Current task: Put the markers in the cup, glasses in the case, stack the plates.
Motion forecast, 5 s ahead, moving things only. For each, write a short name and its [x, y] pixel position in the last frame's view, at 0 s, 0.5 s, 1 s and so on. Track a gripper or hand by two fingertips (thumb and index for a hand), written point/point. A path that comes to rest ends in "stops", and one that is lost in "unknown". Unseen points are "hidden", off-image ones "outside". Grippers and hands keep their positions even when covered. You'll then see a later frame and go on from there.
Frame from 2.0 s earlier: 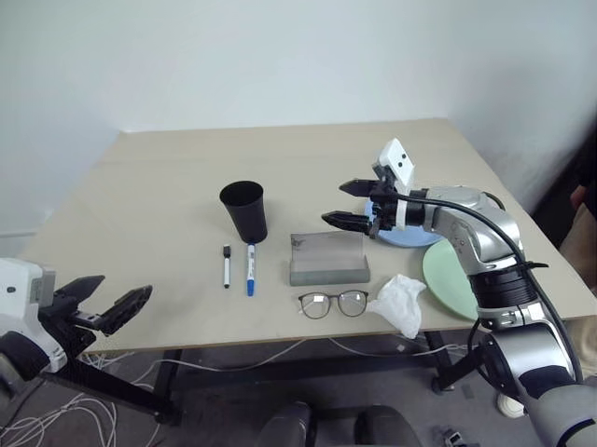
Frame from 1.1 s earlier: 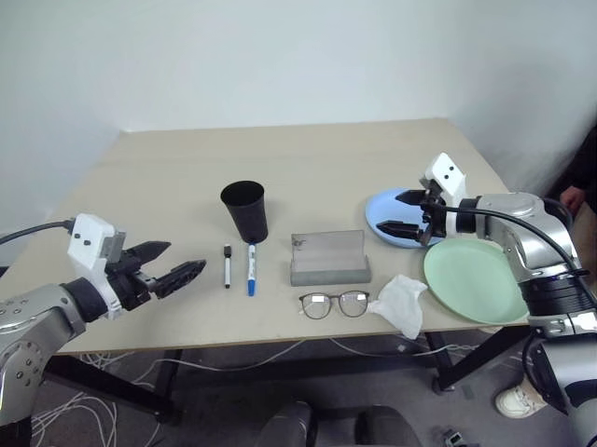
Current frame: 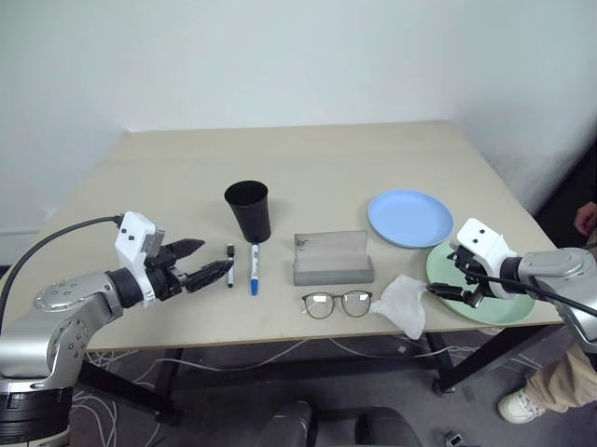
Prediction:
green plate: [482, 281] [482, 281] [482, 281] [484, 280] [480, 273] [470, 246] [468, 223] [463, 203] [443, 205] stops
blue plate: [411, 219] [411, 219] [411, 219] [411, 219] [408, 217] [391, 209] [387, 208] stops
left gripper: [205, 242]/[233, 262] [207, 243]/[236, 263] [206, 242]/[235, 262] [201, 241]/[231, 261] [200, 242]/[229, 261] [200, 244]/[229, 262] [199, 244]/[229, 263] [198, 244]/[228, 263] [193, 242]/[224, 260] stops
right gripper: [448, 257]/[426, 287] [446, 273]/[430, 304] [441, 279]/[434, 299] [438, 280]/[434, 291] [439, 274]/[437, 283] [446, 257]/[444, 264] [448, 241]/[447, 247] [445, 223]/[443, 229] [416, 219]/[414, 225] [406, 215]/[404, 222] [410, 209]/[409, 219]
human hand: [576, 222]/[586, 234] [576, 223]/[586, 235] [573, 222]/[584, 235] [574, 223]/[585, 236] [573, 223]/[584, 236] [570, 220]/[581, 233] [571, 215]/[582, 231] [571, 212]/[583, 230] [568, 218]/[578, 232] [552, 211]/[556, 220] [518, 187]/[509, 186]

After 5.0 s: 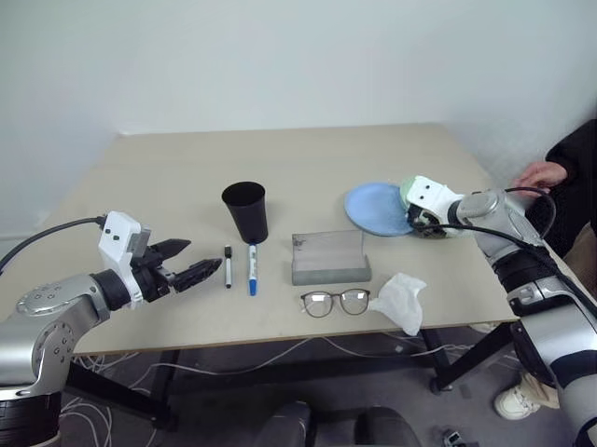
green plate: [438, 206] [436, 198] [417, 181] [391, 187] [382, 199] [383, 202] [384, 204] [384, 205] stops
white tissue: [399, 302] [399, 302] [399, 302] [399, 302] [399, 302] [399, 302] [399, 302] [397, 299] [393, 295] [378, 247] [377, 200]
right gripper: [410, 209]/[409, 219] [410, 216]/[409, 223] [400, 209]/[398, 216] [385, 212]/[383, 220] [384, 225]/[383, 236] [390, 244]/[389, 256] [395, 263]/[396, 276] [400, 269]/[400, 279] [401, 270]/[399, 277] [393, 229]/[391, 233] [391, 184]/[393, 193]
human hand: [518, 187]/[509, 186] [537, 213]/[548, 227] [574, 223]/[580, 236] [588, 233]/[592, 246] outside outside outside outside outside outside outside

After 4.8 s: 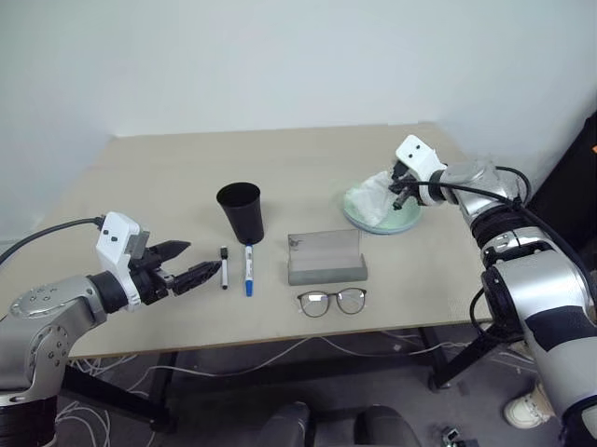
white tissue: [372, 197] [385, 205] stops
left gripper: [190, 244]/[222, 263] [189, 247]/[221, 265] [229, 250]/[256, 276] [281, 259]/[300, 291] [319, 271]/[329, 306] [332, 289]/[334, 306] [333, 290]/[334, 297] [334, 278]/[337, 296] [331, 282]/[334, 307] [332, 291]/[334, 315] [335, 294]/[334, 304]
right gripper: [390, 185]/[390, 190] [393, 183]/[398, 197] [380, 206]/[384, 228] [373, 220]/[376, 248] [373, 230]/[376, 259] [374, 234]/[376, 262] [374, 232]/[375, 261] [373, 232]/[374, 260] [372, 231]/[373, 259] stops

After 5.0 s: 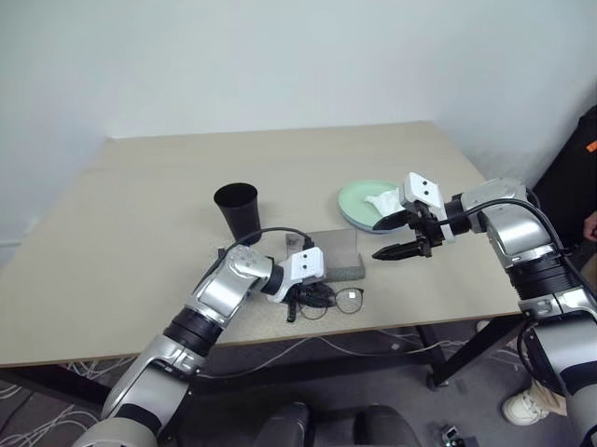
eyeglasses: [331, 302] [332, 301] [333, 294] [329, 271] [325, 248] [325, 265] [326, 278] [330, 284] stops
gray glasses case: [324, 258] [324, 258] [324, 258] [324, 258] [324, 258] [325, 262] [325, 269] [327, 275] [327, 277] [327, 277] [328, 285]
left gripper: [335, 294]/[334, 304] [336, 294]/[336, 301] [338, 289]/[337, 294] [333, 267]/[333, 271] [328, 245]/[328, 249] [330, 262]/[329, 266] [327, 273]/[327, 279] [326, 269]/[330, 286] [319, 240]/[323, 248] [314, 240]/[315, 244] [313, 262]/[312, 265]
human hand: [584, 231]/[592, 240] [587, 231]/[594, 240] [589, 230]/[594, 238] [589, 223]/[595, 232] [590, 217]/[595, 225] outside outside outside outside outside outside

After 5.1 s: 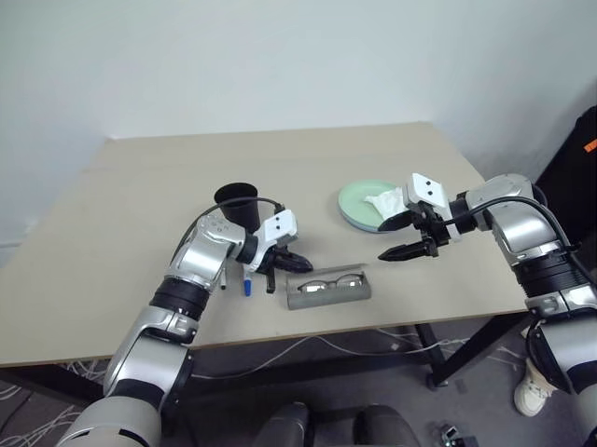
blue-capped marker: [246, 270] [246, 270] [246, 270] [246, 270] [246, 270] [247, 270] [250, 269] [252, 269] [254, 269] [271, 268] [271, 203]
left gripper: [312, 267]/[312, 270] [300, 263]/[301, 266] [288, 258]/[290, 262] [267, 254]/[277, 262] [248, 255]/[268, 259] [241, 258]/[264, 260] [243, 261]/[261, 263] [247, 263]/[260, 265] [251, 265]/[260, 267] [270, 266]/[276, 269] [269, 202]/[277, 205]
right gripper: [378, 230]/[378, 258] [377, 230]/[377, 258] [377, 230]/[377, 258] [375, 230]/[376, 258] [372, 230]/[373, 259] [370, 230]/[371, 259] [370, 230]/[371, 259] [370, 229]/[371, 258] [369, 229]/[370, 257] stops

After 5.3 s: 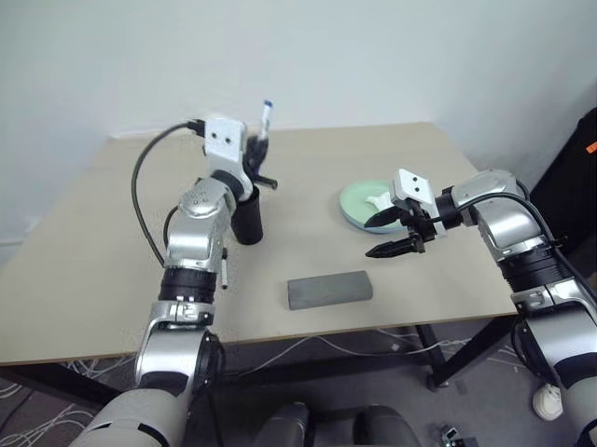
blue-capped marker: [261, 139] [237, 144] [242, 181] [247, 213] stops
black-capped marker: [225, 267] [225, 267] [225, 267] [225, 267] [225, 267] [225, 267] [224, 267] [217, 268] [228, 223] [242, 166] [250, 132]
left gripper: [257, 137]/[267, 140] [233, 141]/[242, 142] [228, 159]/[251, 160] [220, 172]/[258, 173] [202, 179]/[245, 179] [182, 227]/[223, 230] [204, 254]/[231, 258] [215, 255]/[222, 256] [227, 208]/[235, 209] [241, 149]/[250, 152] [250, 115]/[259, 117]
right gripper: [364, 226]/[366, 255] [364, 226]/[366, 255] [361, 217]/[361, 244] [360, 207]/[357, 233] [361, 206]/[357, 232] [360, 208]/[358, 234] [357, 208]/[355, 234] stops

